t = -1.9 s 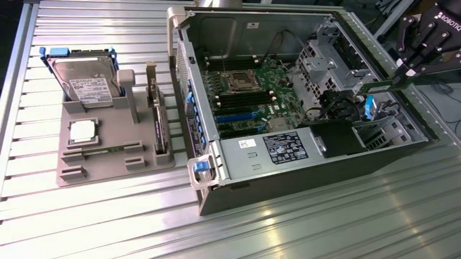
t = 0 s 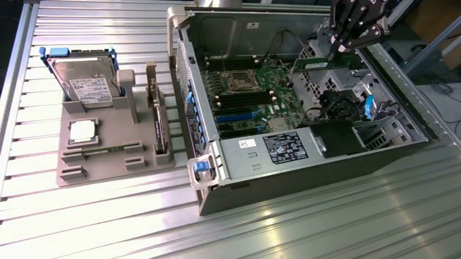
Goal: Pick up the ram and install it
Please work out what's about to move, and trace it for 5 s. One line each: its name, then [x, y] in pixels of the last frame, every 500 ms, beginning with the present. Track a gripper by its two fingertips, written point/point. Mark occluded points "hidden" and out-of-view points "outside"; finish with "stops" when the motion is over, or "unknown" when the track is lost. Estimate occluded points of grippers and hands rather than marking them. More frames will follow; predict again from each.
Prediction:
green RAM stick: [326, 63] [319, 60] [312, 58] [309, 56] [306, 54] [304, 53] [302, 51] [301, 51] [299, 53] [297, 55] [296, 56]
gripper: [334, 52]/[335, 53] [323, 47]/[323, 48] [320, 46]/[321, 47] [316, 39]/[317, 40] [315, 36]/[315, 37] [315, 36]/[315, 37] [312, 37]/[313, 38] [311, 38]/[312, 39] [310, 40]/[310, 41] [308, 43]/[309, 44] [307, 45]/[308, 45]

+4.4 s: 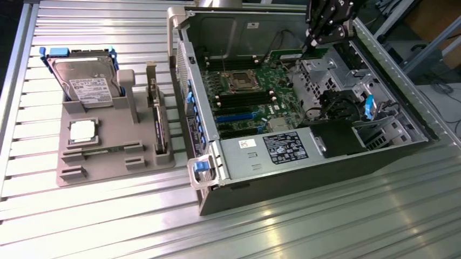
green RAM stick: [297, 55] [296, 56] [295, 57] [295, 59] [294, 60] [294, 61] [293, 61] [292, 62] stops
gripper: [309, 42]/[309, 43] [308, 44]/[308, 45] [307, 46]/[307, 47] [306, 47]/[306, 48] [305, 48]/[305, 49] [304, 49]/[305, 50] [304, 50]/[304, 51] [303, 50]/[303, 51] [302, 51]/[302, 52] stops

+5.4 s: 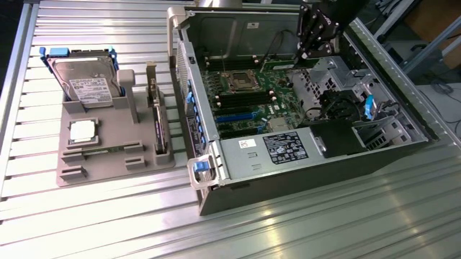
green RAM stick: [290, 65] [289, 66] [288, 67] [287, 67] [287, 68] [287, 69] [286, 70] [285, 71] [284, 72] stops
gripper: [300, 54]/[300, 55] [299, 54]/[300, 55] [298, 55]/[299, 56] [298, 56]/[298, 57] [297, 57]/[298, 58] [297, 57]/[297, 58] [296, 58]/[297, 59] [295, 60]/[295, 60] [294, 61]/[295, 62] stops

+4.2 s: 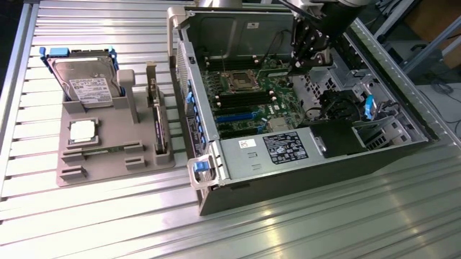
green RAM stick: [283, 73] [282, 74] [281, 75] [281, 76] [280, 77] [279, 78] [278, 79] stops
gripper: [294, 61]/[294, 62] [293, 63]/[293, 63] [292, 64]/[292, 64] [291, 65]/[292, 66] [290, 66]/[291, 67] [289, 67]/[290, 68] [289, 67]/[289, 68] [288, 68]/[289, 69] stops

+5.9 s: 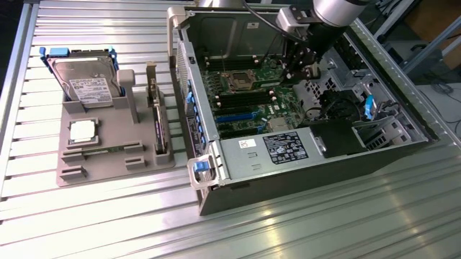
green RAM stick: [275, 83] [274, 84] [273, 85] [273, 86] [272, 86] [272, 87] [269, 88] [259, 90] [254, 92] [251, 94] [249, 94]
gripper: [285, 72]/[286, 73] [284, 73]/[285, 74] [284, 74]/[284, 75] [283, 75]/[284, 75] [283, 75]/[283, 76] [282, 76]/[282, 77] [280, 77]/[281, 78] [271, 78]/[271, 79] [262, 81]/[262, 82] [262, 85]/[262, 85] [258, 82]/[258, 83]

